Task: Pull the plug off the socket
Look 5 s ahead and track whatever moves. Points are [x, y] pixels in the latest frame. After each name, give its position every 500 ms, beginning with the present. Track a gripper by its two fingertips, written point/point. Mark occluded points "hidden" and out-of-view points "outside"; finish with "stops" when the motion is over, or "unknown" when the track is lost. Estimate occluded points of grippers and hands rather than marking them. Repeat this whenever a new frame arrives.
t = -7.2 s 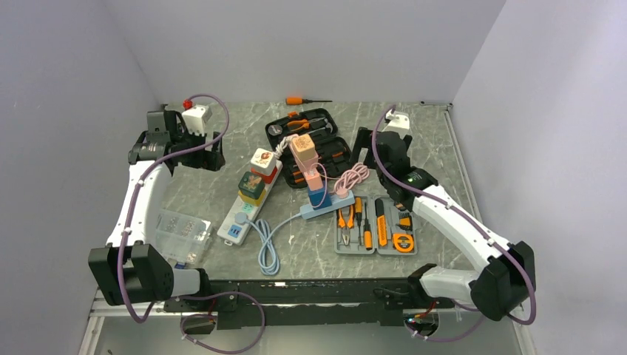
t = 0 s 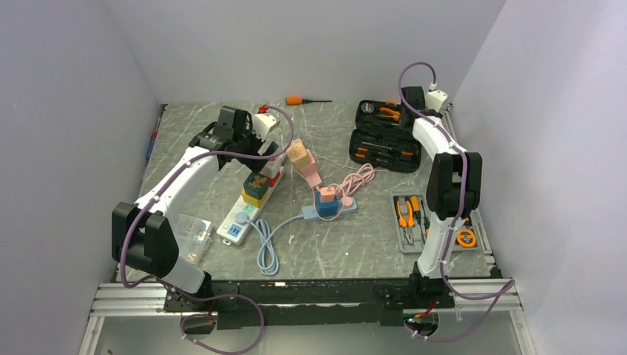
light blue round plug: [241, 218] [241, 218] [241, 218] [236, 216] [229, 213] stops
light blue coiled cable: [267, 246] [267, 246] [267, 246] [250, 247] [229, 248] [223, 248] stops
light blue power strip: [329, 209] [329, 209] [329, 209] [318, 220] [303, 235] stops
blue cube adapter with pink charger: [327, 203] [327, 203] [327, 203] [315, 214] [299, 229] [295, 232] stops
pink power strip with peach cube: [305, 164] [305, 164] [305, 164] [304, 172] [302, 183] stops
pink coiled cable: [356, 181] [356, 181] [356, 181] [342, 191] [324, 204] stops
robot's right gripper: [414, 130]/[426, 137] [373, 161]/[386, 166] [367, 172]/[379, 177] [362, 172]/[367, 173] [324, 191]/[332, 191] [338, 160]/[351, 163] [333, 171]/[350, 170] [325, 171]/[340, 166] [327, 166]/[332, 165] [331, 161]/[331, 161] [312, 128]/[312, 128]

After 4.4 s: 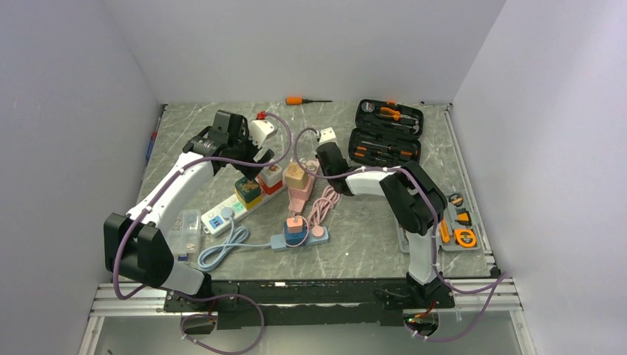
black tool case: [386, 135] [386, 135] [386, 135] [386, 135] [386, 135] [386, 135] [388, 135] [391, 134] [399, 135] stops
robot's left gripper: [241, 151]/[261, 170] [240, 149]/[260, 169] [240, 146]/[260, 166] [233, 150]/[255, 168] [227, 156]/[249, 172] [223, 161]/[245, 176] [223, 161]/[245, 176] [223, 163]/[244, 179] [222, 170]/[243, 185] [216, 173]/[237, 188] [224, 188]/[243, 204]
robot's right gripper: [331, 163]/[331, 163] [314, 130]/[314, 130] [301, 115]/[301, 115] [304, 118]/[325, 110] [308, 137]/[337, 128] [356, 148]/[376, 151] [334, 136]/[340, 137] [354, 141]/[357, 142] [323, 134]/[339, 134] [273, 216]/[297, 193] [283, 233]/[301, 210]

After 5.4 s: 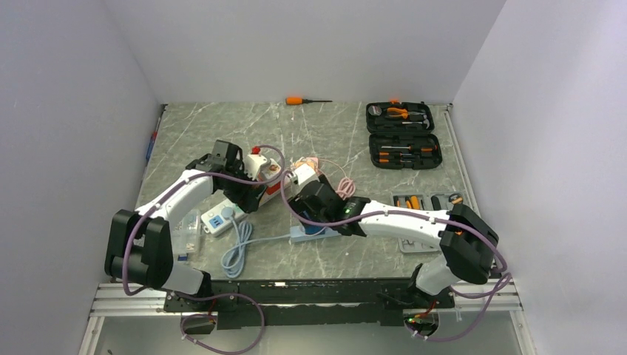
white power strip with cube adapters: [246, 203] [267, 184] [271, 181] [271, 181] [271, 181] [271, 181] [272, 181] [278, 178] stops
light blue round plug: [227, 213] [251, 196] [254, 194] [254, 194] hidden hidden hidden hidden hidden hidden hidden
light blue coiled cable: [237, 249] [260, 231] [263, 229] [263, 228] [263, 228] [263, 229] [267, 231] [284, 226] [292, 224] stops
light blue power strip: [318, 230] [342, 219] [344, 218] hidden [344, 218] stops
blue cube adapter with pink charger: [313, 224] [337, 211] hidden hidden [341, 204] hidden hidden [344, 208] stops
pink power strip with peach cube: [308, 179] [330, 170] [333, 168] stops
pink coiled cable: [342, 196] [367, 188] [370, 188] stops
robot's left gripper: [240, 192]/[257, 209] [263, 172]/[281, 187] [257, 170]/[275, 188] [209, 159]/[233, 172] [207, 172]/[231, 183] [206, 170]/[230, 181] [207, 168]/[230, 180] [211, 171]/[229, 195] [228, 191]/[232, 219] [242, 192]/[242, 214] [257, 195]/[255, 210]
robot's right gripper: [302, 212]/[321, 197] [327, 197]/[347, 187] [319, 192]/[346, 178] [271, 202]/[296, 183] [251, 213]/[268, 193] [258, 211]/[271, 197] [261, 205]/[263, 204] [267, 197]/[269, 196] stops

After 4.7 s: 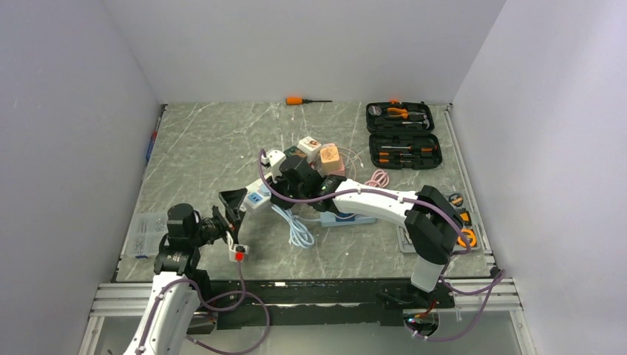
white power strip with cube adapters: [282, 177] [280, 177] [280, 177] [277, 177] [274, 176] [272, 176] [273, 171] [273, 165] [269, 169] stops
light blue coiled cable: [296, 225] [298, 227] [280, 234] [279, 234] [281, 234] [282, 233] [293, 241] [302, 251] [293, 254] [287, 250] [287, 250]
robot's left gripper: [247, 191]/[246, 211] [258, 197]/[256, 204] [258, 198]/[256, 204] [255, 195]/[253, 202] [252, 194]/[250, 201] [251, 193]/[249, 199] [253, 192]/[250, 198] [250, 181]/[249, 189] [239, 174]/[239, 186] [235, 190]/[237, 218] [273, 168]/[278, 199]
robot's right gripper: [271, 200]/[273, 199] [272, 202]/[274, 200] [263, 204]/[276, 187] [267, 203]/[277, 187] [270, 194]/[271, 192] [270, 189]/[271, 189] [282, 175]/[282, 174] [285, 218]/[287, 215] [294, 241]/[307, 224] [322, 192]/[340, 183] [360, 174]/[378, 176]

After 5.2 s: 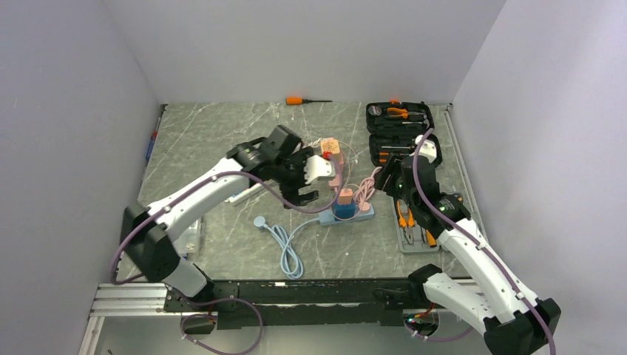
light blue round plug: [260, 223] [260, 223] [260, 223] [260, 223] [260, 223] [269, 218] [275, 216] [278, 215] [282, 214] [285, 214] [288, 214]
light blue power strip: [347, 215] [347, 215] [347, 215] [347, 215] [350, 216] [353, 210] [356, 208] [357, 206] [357, 205] [358, 209] [359, 212]
blue cube adapter with pink charger: [344, 204] [344, 204] [344, 204] [344, 204] [347, 206] [350, 199] [351, 196] [351, 193] [350, 191] [343, 180] [321, 169]
robot's left gripper: [303, 176]/[306, 204] [333, 187]/[338, 211] [342, 190]/[347, 213] [344, 200]/[348, 220] [348, 203]/[353, 216] [349, 195]/[358, 202] [350, 193]/[360, 198] [350, 192]/[361, 196] [349, 190]/[360, 193] [345, 181]/[355, 185] [317, 154]/[326, 161]
robot's right gripper: [376, 175]/[393, 180] [384, 185]/[398, 192] [378, 199]/[392, 205] [375, 201]/[390, 207] [370, 201]/[386, 210] [367, 195]/[382, 205] [365, 196]/[376, 205] [367, 195]/[372, 200] [366, 192]/[371, 197] [367, 192]/[372, 197] [369, 199]/[375, 203]

